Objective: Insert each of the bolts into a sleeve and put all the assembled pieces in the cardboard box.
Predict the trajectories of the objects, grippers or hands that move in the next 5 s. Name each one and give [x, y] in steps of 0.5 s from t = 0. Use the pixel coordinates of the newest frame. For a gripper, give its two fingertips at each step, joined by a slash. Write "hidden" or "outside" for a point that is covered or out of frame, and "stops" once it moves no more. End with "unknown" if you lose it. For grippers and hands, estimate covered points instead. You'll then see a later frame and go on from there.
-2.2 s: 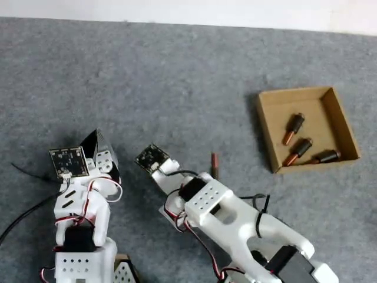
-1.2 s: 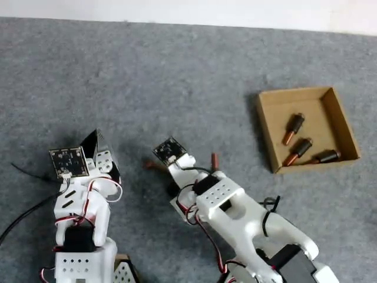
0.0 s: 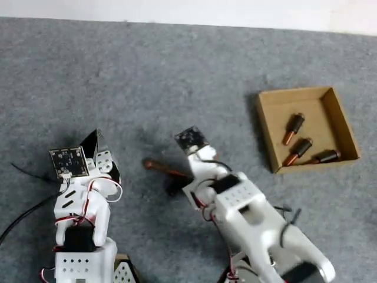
copper bolt 1: [166, 169] [166, 169] [166, 169] [166, 169] [166, 169] [166, 169] [166, 169] [155, 160] [144, 151] [137, 144] [146, 145]
black sleeve 1: hidden [211, 167] [215, 159] [214, 157] [214, 157] [214, 157] [214, 157] [205, 162] [195, 167] [186, 171] [184, 173]
black sleeve 2: [176, 186] [176, 186] [176, 186] [176, 186] [176, 186] [176, 186] [176, 186] [171, 189] [167, 193] [164, 196] [164, 196]
left gripper: [95, 130]/[99, 129] [110, 130]/[113, 131] [130, 143]/[139, 147] [147, 160]/[172, 161] [155, 168]/[182, 166] [156, 169]/[173, 166] [158, 169]/[164, 165] [149, 159]/[156, 155] [140, 149]/[148, 145] [135, 140]/[142, 138] [143, 141]/[151, 139]
right gripper: [197, 189]/[207, 183] [205, 169]/[217, 165] [208, 159]/[221, 155] [208, 157]/[220, 153] [208, 157]/[220, 153] [208, 157]/[220, 153] [208, 157]/[220, 153] [198, 162]/[210, 157] [188, 167]/[199, 161] [179, 172]/[190, 164] [177, 173]/[187, 166]

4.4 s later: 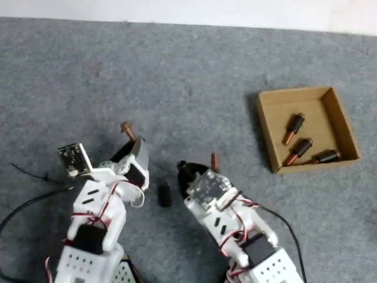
copper bolt 1: [135, 144] [144, 145] [152, 145] [161, 146] [164, 145] [167, 144] [168, 145] [168, 146] [168, 144] stops
black sleeve 1: [187, 171] [184, 173] [182, 174] [180, 176] [181, 174] [183, 173] [185, 171] [185, 170] [185, 169] stops
left gripper: [133, 140]/[141, 137] [141, 141]/[149, 138] [149, 142]/[157, 139] [157, 143]/[166, 140] [159, 141]/[168, 139] [162, 140]/[171, 138] [164, 141]/[173, 140] [164, 142]/[173, 141] [163, 141]/[172, 139] [163, 140]/[172, 138] [163, 139]/[173, 136]
right gripper: [180, 172]/[190, 164] [177, 173]/[188, 165] [175, 175]/[186, 167] [173, 176]/[183, 168] [174, 174]/[185, 166] [176, 172]/[186, 164] [178, 171]/[188, 163] [178, 170]/[188, 163] [178, 169]/[188, 161] stops

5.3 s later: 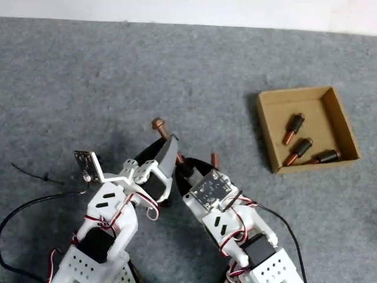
copper bolt 1: [168, 141] [168, 141] [169, 144] [173, 150] [180, 155] [192, 158] [204, 149] [223, 141] [254, 137] [270, 136] hidden
black sleeve 1: [185, 167] [185, 167] [182, 167] [182, 166] [183, 162] [190, 155] [202, 145] [221, 138] [254, 134] [270, 133] hidden
left gripper: [164, 138]/[173, 135] [164, 139]/[173, 136] [164, 140]/[173, 138] [168, 145]/[178, 144] [170, 148]/[186, 150] [166, 148]/[191, 149] [139, 139]/[164, 130] [133, 136]/[147, 135] [127, 132]/[131, 132] stops
right gripper: [177, 166]/[188, 159] [177, 166]/[188, 159] [174, 167]/[186, 160] [175, 165]/[187, 158] [178, 160]/[190, 153] [184, 152]/[196, 145] [195, 143]/[207, 137] [214, 136]/[226, 131] [246, 130]/[260, 128] [263, 132]/[277, 131] [287, 135]/[297, 141]

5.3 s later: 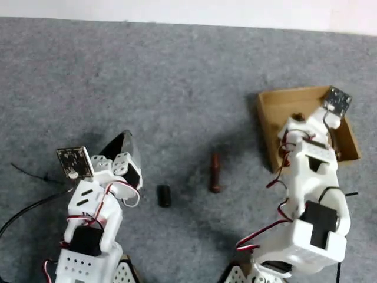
black sleeve 2: [164, 196] [164, 196] [164, 196] [164, 196] hidden hidden hidden [230, 144] [258, 147] [268, 152] [277, 150]
left gripper: [125, 131]/[129, 131] [101, 128]/[105, 128] [77, 126]/[81, 125] [62, 124]/[66, 123] [59, 125]/[64, 124] [57, 125]/[62, 124] [59, 124]/[64, 124] [67, 123]/[71, 122] [140, 142]/[148, 143] [183, 160]/[196, 162] [209, 169]/[227, 173]
right gripper: [300, 137]/[309, 147] [247, 158]/[259, 160] [194, 179]/[209, 173] [161, 192]/[178, 182] [160, 194]/[174, 185] [159, 195]/[171, 189] [176, 180]/[188, 176] [223, 142]/[236, 140] [250, 143]/[264, 143] [261, 147]/[275, 148] [270, 145]/[284, 147]

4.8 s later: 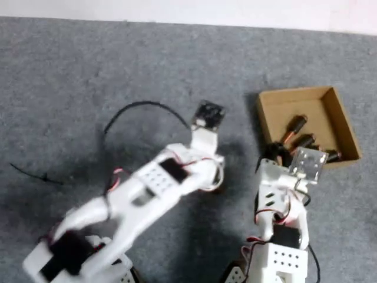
copper bolt 2: [215, 173] [215, 173] hidden hidden hidden hidden [165, 146] [165, 146] [164, 152] [162, 162] hidden
left gripper: [207, 168]/[224, 171] [209, 171]/[225, 174] [201, 167]/[211, 169] [181, 155]/[189, 159] [160, 144]/[166, 149] [157, 141]/[160, 148] [158, 141]/[158, 149] [158, 142]/[158, 150] [157, 148]/[156, 156] [155, 155]/[151, 179] [150, 155]/[145, 193]

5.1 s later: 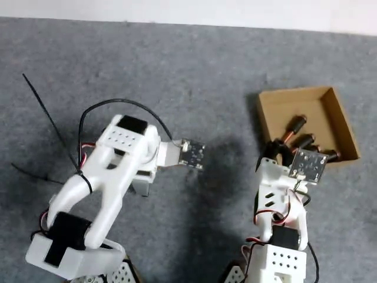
left gripper: [149, 154]/[144, 195] [151, 157]/[151, 171] [147, 156]/[150, 170] [143, 155]/[148, 168] [141, 156]/[147, 166] [138, 156]/[146, 163] [131, 155]/[140, 158] [119, 152]/[126, 151] [115, 151]/[122, 148] [135, 162]/[150, 156] [154, 170]/[168, 159]

